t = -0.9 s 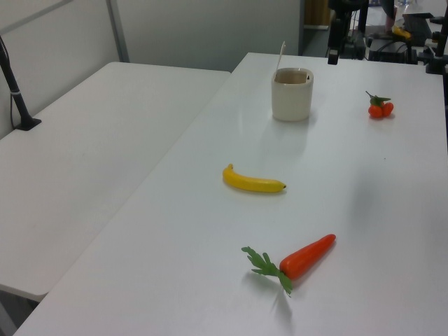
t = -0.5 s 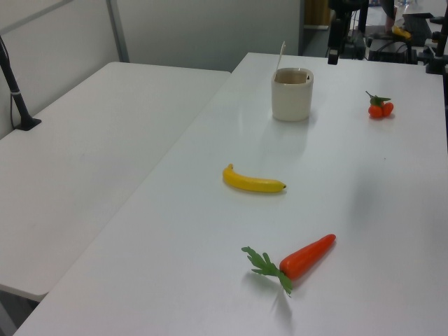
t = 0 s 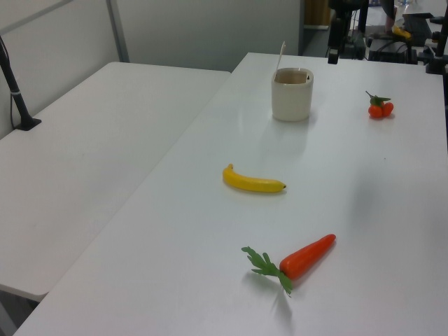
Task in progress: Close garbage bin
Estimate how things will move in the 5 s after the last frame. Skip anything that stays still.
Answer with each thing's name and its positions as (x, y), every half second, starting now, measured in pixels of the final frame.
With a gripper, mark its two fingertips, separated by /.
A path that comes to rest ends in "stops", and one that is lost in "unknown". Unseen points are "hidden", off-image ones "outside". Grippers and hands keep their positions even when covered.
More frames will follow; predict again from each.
gripper: (338, 52)/(332, 63) (346, 42)/(341, 53) (346, 50)/(342, 59) (344, 56)/(343, 59) (344, 57)/(344, 57) (336, 54)/(336, 54) (301, 37)/(301, 37) (280, 25)/(280, 25) (270, 28)/(269, 28) (272, 33)/(272, 33) (277, 40)/(277, 40)

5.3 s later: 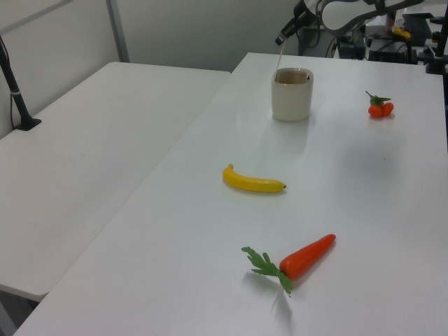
white garbage bin lid: (280, 60) (284, 64) (289, 69) (292, 74) stops
gripper: (278, 43)/(278, 43) (285, 52)/(285, 52) (295, 60)/(295, 60) (300, 69)/(300, 70) (302, 76)/(302, 76) (302, 75)/(302, 75) (307, 64)/(307, 65) (322, 47)/(317, 52) (336, 35)/(320, 43) (348, 36)/(332, 44) (348, 38)/(337, 47)

